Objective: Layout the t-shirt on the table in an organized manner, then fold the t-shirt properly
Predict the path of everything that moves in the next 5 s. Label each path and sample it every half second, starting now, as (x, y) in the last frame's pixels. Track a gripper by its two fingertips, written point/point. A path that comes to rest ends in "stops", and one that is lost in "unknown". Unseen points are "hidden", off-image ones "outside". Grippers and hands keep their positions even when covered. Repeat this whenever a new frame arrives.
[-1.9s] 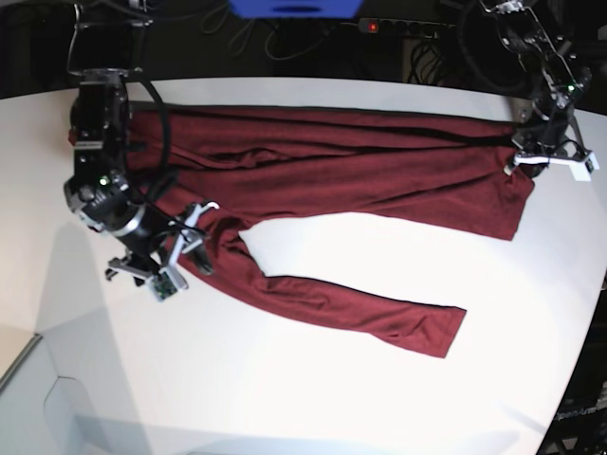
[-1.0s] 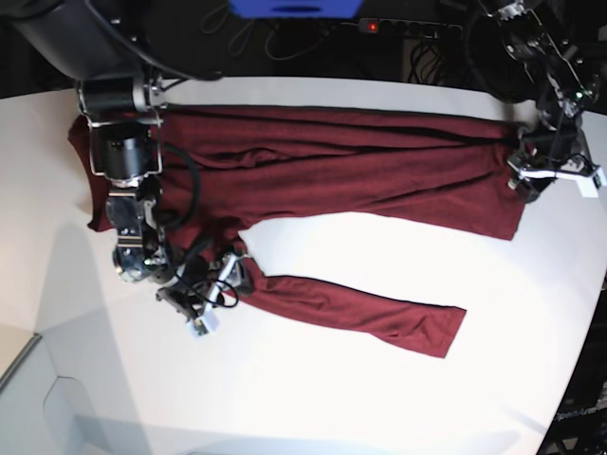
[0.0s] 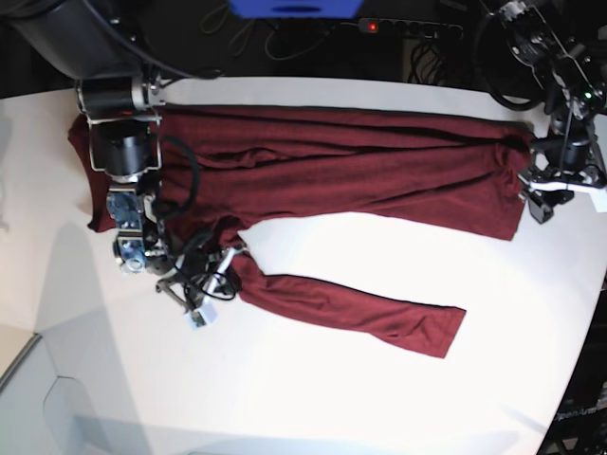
dark red long-sleeved t-shirt: (300, 190) (299, 188) (302, 181) (300, 179) (300, 178) stops
robot's left gripper: (558, 207)/(538, 222) (557, 226)/(538, 242) (557, 253)/(539, 270) (466, 294)/(447, 308) (409, 300)/(388, 312) (364, 305)/(330, 316) (354, 302)/(312, 308) (351, 296)/(318, 302) (350, 293)/(338, 294) (383, 303)/(382, 303) (449, 274)/(448, 275)
robot's right gripper: (237, 291)/(235, 292) (235, 297)/(232, 298) (288, 214)/(286, 216) (330, 160)/(328, 162) (337, 141)/(331, 149) (336, 139)/(322, 159) (324, 147)/(309, 166) (324, 148)/(309, 168) (320, 155)/(305, 175) stops

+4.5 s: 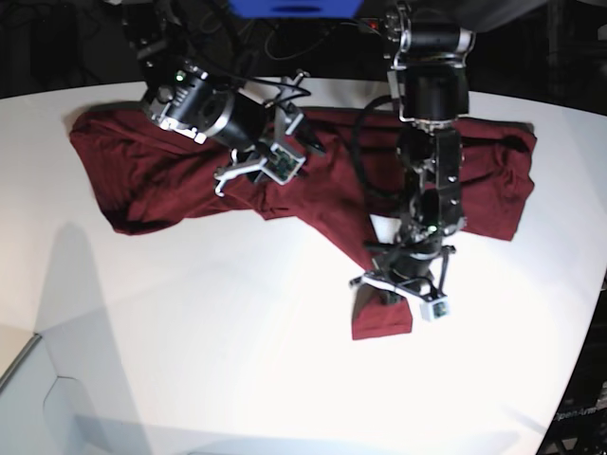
robot's left gripper: (383, 303)/(382, 303) (449, 274)/(448, 275) (490, 235)/(489, 235) (496, 195)/(495, 196) (504, 173)/(503, 174) (538, 175)/(523, 193) (555, 194)/(534, 206) (542, 212)/(506, 213) (520, 192)/(484, 188) (519, 192)/(485, 191) (507, 191)/(494, 192)
robot's right gripper: (321, 155)/(305, 174) (320, 153)/(305, 173) (322, 154)/(306, 173) (321, 156)/(306, 176) (321, 156)/(306, 176) (315, 154)/(300, 173) (265, 193)/(235, 215) (243, 192)/(210, 211) (246, 187)/(214, 207) stops

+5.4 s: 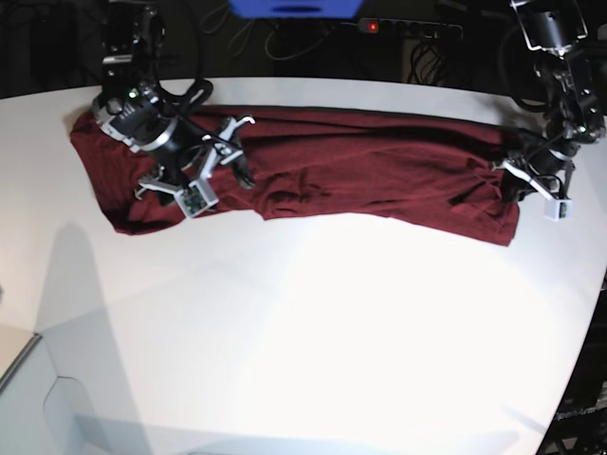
dark red long-sleeved t-shirt: (298, 169) (317, 167) (308, 169) (267, 168) stops
robot's left gripper: (503, 192)/(499, 192) (536, 190)/(532, 191) (513, 221)/(509, 221) (404, 203)/(399, 202) (315, 215)/(309, 213) (297, 196)/(292, 194) (265, 180)/(256, 174) (282, 212)/(261, 199) (393, 205)/(373, 199) (390, 199)/(370, 193) (398, 213)/(378, 208)
robot's right gripper: (249, 188)/(217, 208) (247, 189)/(214, 208) (245, 189)/(213, 208) (245, 199)/(212, 219) (244, 199)/(212, 219) (241, 199)/(208, 219) (229, 206)/(195, 224) (227, 206)/(194, 224) (134, 210)/(95, 211) (144, 180)/(109, 177) (149, 174)/(136, 173)

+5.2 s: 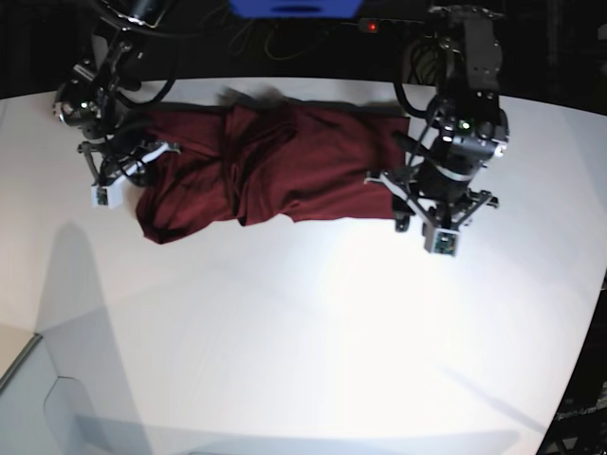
dark red long-sleeved t-shirt: (267, 166) (267, 166) (292, 166) (313, 165) (334, 164) stops
robot's left gripper: (417, 232)/(396, 228) (429, 189)/(409, 186) (424, 190)/(405, 187) (419, 189)/(400, 187) (467, 176)/(447, 175) (510, 155)/(491, 157) (510, 154)/(491, 156) (517, 155)/(497, 157) (517, 168)/(498, 170) stops
robot's right gripper: (158, 176)/(156, 175) (150, 204)/(147, 204) (236, 207)/(233, 208) (403, 193)/(401, 196) (399, 192)/(397, 194) (406, 212)/(404, 214) (406, 216)/(404, 218) (440, 218)/(426, 240) (338, 180)/(310, 206) (342, 181)/(314, 206) (331, 188)/(324, 194)

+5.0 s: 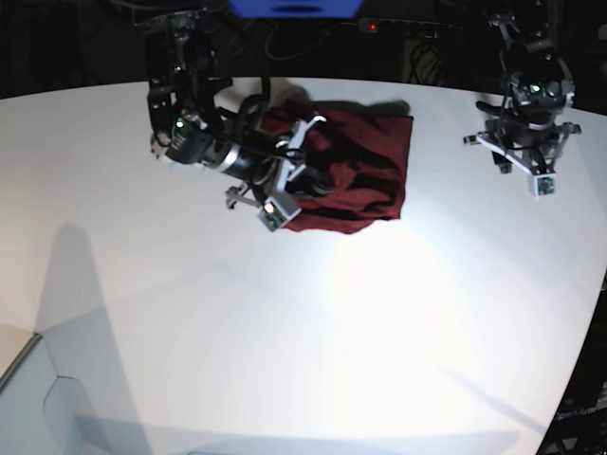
dark red long-sleeved t-shirt: (337, 166) (337, 168) (349, 159) (351, 155) (352, 154) (352, 154) (352, 154) (354, 158) (364, 180) stops
robot's left gripper: (521, 170)/(501, 171) (535, 176)/(516, 178) (571, 181)/(552, 185) (532, 214)/(512, 215) (426, 224)/(379, 218) (411, 219)/(366, 214) (385, 216)/(372, 215) (388, 234)/(387, 234) (408, 259)/(406, 259) (418, 245)/(415, 245) (468, 237)/(446, 238)
robot's right gripper: (331, 188)/(324, 194) (404, 141)/(402, 144) (433, 105)/(432, 108) (423, 105)/(409, 136) (337, 142)/(315, 167) (331, 143)/(310, 167) (327, 143)/(306, 168) (327, 143)/(306, 168) (325, 142)/(304, 166) stops

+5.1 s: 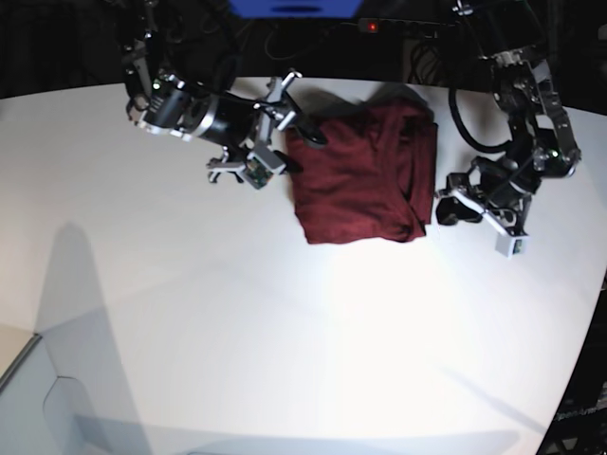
dark red long-sleeved t-shirt: (363, 177) (363, 177) (354, 177) (341, 187) (327, 205) (301, 216) (268, 219) (262, 224) stops
robot's left gripper: (462, 223)/(440, 224) (449, 185)/(406, 186) (411, 176)/(369, 174) (386, 186)/(381, 186) (379, 231)/(374, 228) (269, 260)/(266, 253) (255, 263)/(253, 255) (250, 347)/(239, 300) (430, 375)/(396, 342) (526, 223)/(526, 223) (498, 110)/(497, 110)
robot's right gripper: (322, 144)/(301, 169) (322, 146)/(301, 170) (322, 144)/(300, 168) (276, 171)/(252, 191) (155, 202)/(128, 210) (122, 199)/(96, 205) (124, 188)/(97, 193) (125, 186)/(98, 191) (125, 169)/(99, 174) (69, 135)/(69, 135) (80, 76)/(80, 76)

